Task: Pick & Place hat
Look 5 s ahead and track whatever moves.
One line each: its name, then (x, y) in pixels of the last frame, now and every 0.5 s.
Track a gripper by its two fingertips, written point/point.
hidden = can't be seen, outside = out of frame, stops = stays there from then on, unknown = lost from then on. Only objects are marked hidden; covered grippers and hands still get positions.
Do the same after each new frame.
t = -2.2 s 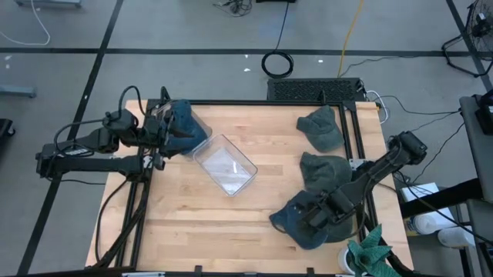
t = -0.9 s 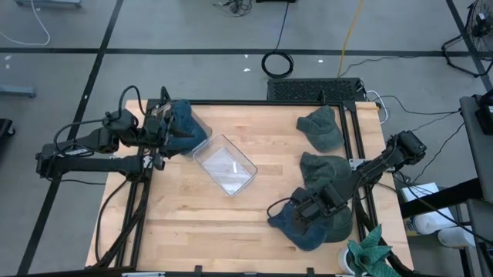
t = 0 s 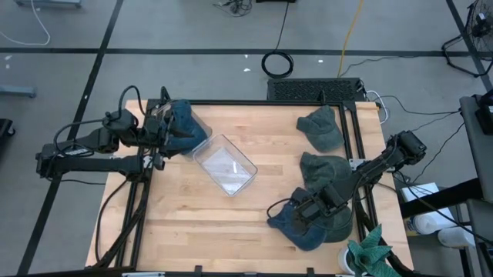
blue baseball cap: (299, 221) (299, 221) (299, 221) (299, 221) (299, 221) (299, 221) (297, 220) (295, 219) (283, 220) (256, 210) (238, 193)
robot's right gripper: (300, 221)/(306, 213) (300, 219)/(305, 213) (301, 218)/(304, 213) (301, 218)/(304, 214) (302, 216)/(303, 215) (303, 216)/(303, 216) (302, 215)/(302, 215) (300, 213)/(300, 213) (285, 218)/(285, 218) (262, 209)/(262, 209) (245, 189)/(245, 189)

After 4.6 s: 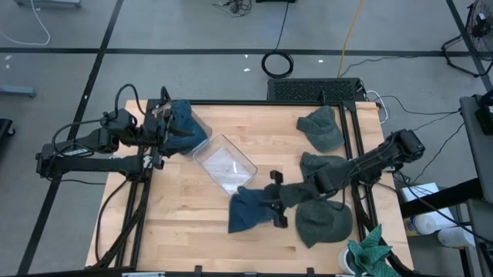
blue baseball cap: (251, 209) (234, 189) (226, 179) (227, 168) (226, 159) (223, 155) (219, 151) stops
robot's left gripper: (194, 134)/(192, 145) (194, 134)/(192, 145) (196, 137)/(193, 146) (207, 152)/(205, 160) (209, 159)/(204, 168) (209, 157)/(206, 165) (210, 153)/(207, 162) (214, 148)/(212, 157) (217, 147)/(215, 156) stops
robot's right gripper: (258, 204)/(258, 204) (243, 185)/(243, 185) (236, 174)/(236, 174) (234, 157)/(234, 157) (234, 147)/(234, 147) (231, 143)/(231, 143) stops

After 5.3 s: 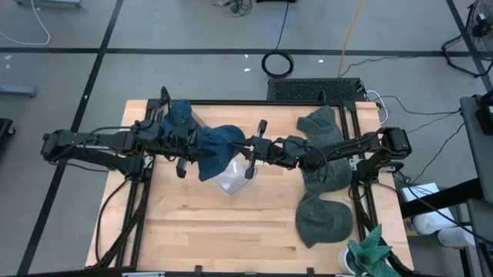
blue baseball cap: (218, 151) (218, 151) (218, 152) (210, 149) (203, 147) (183, 127) (187, 130) (185, 129) (182, 129) (177, 126) (177, 127)
robot's left gripper: (216, 152)/(216, 152) (216, 152)/(216, 153) (216, 152)/(216, 153) (216, 153)/(216, 153) (206, 137)/(206, 137) (186, 120)/(186, 120) (185, 125)/(185, 125) (184, 126)/(184, 127) (178, 123)/(178, 123) (170, 115)/(171, 118) (159, 101)/(165, 115)
robot's right gripper: (229, 141)/(229, 141) (229, 142)/(229, 142) (228, 142)/(229, 141) (226, 150)/(231, 135) (227, 153)/(232, 135) stops

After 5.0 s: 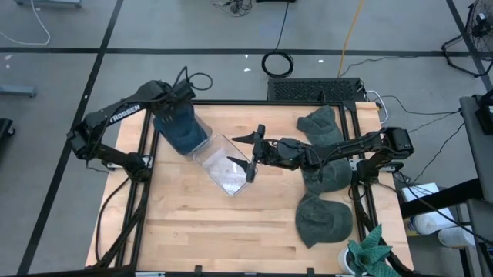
robot's left gripper: (159, 101)/(165, 115) (170, 112)/(175, 129) (190, 114)/(190, 133) (184, 103)/(185, 124) stops
robot's right gripper: (227, 156)/(232, 140) (235, 167)/(238, 150) (275, 177)/(279, 161) (299, 136)/(309, 128) (308, 122)/(320, 117) (305, 128)/(316, 121) (309, 126)/(320, 120) (313, 130)/(324, 125) (311, 136)/(321, 131) (313, 136)/(317, 134) (315, 130)/(315, 130)

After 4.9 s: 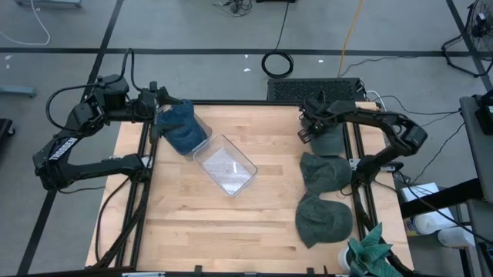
green baseball cap: (325, 131) (330, 117) (305, 123) (297, 126) (288, 129) (277, 132) (269, 135) (265, 135) (264, 136) (255, 138) (238, 143)
robot's left gripper: (184, 103)/(185, 124) (184, 103)/(185, 124) (184, 91)/(186, 112) (196, 91)/(199, 103) (235, 116)/(238, 124) (258, 126)/(260, 132) (261, 131)/(263, 137) (260, 132)/(262, 139) (260, 132)/(260, 133) (258, 128)/(258, 129) (243, 127)/(243, 128)
robot's right gripper: (315, 133)/(315, 133) (320, 115)/(320, 115) (299, 130)/(299, 130) (291, 138)/(291, 138) (281, 142)/(281, 142) (273, 144)/(273, 144) (265, 148)/(265, 148) (260, 149)/(260, 149) (260, 149)/(260, 149) (258, 152)/(261, 147) (269, 151)/(282, 137)

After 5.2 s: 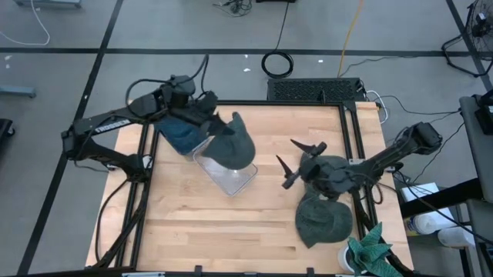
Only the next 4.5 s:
green baseball cap: (230, 145) (211, 162) (212, 153) (212, 155) (216, 157) (221, 159) (220, 157) (224, 162) (228, 166) (228, 167)
robot's left gripper: (234, 132)/(234, 133) (212, 148)/(212, 149) (212, 148)/(212, 149) (212, 148)/(211, 149) (220, 149)/(220, 150) (225, 152)/(224, 153) (222, 152)/(222, 153) (227, 154)/(227, 155) (232, 162)/(232, 163) (229, 158)/(230, 159)
robot's right gripper: (277, 154)/(290, 140) (291, 154)/(304, 141) stops

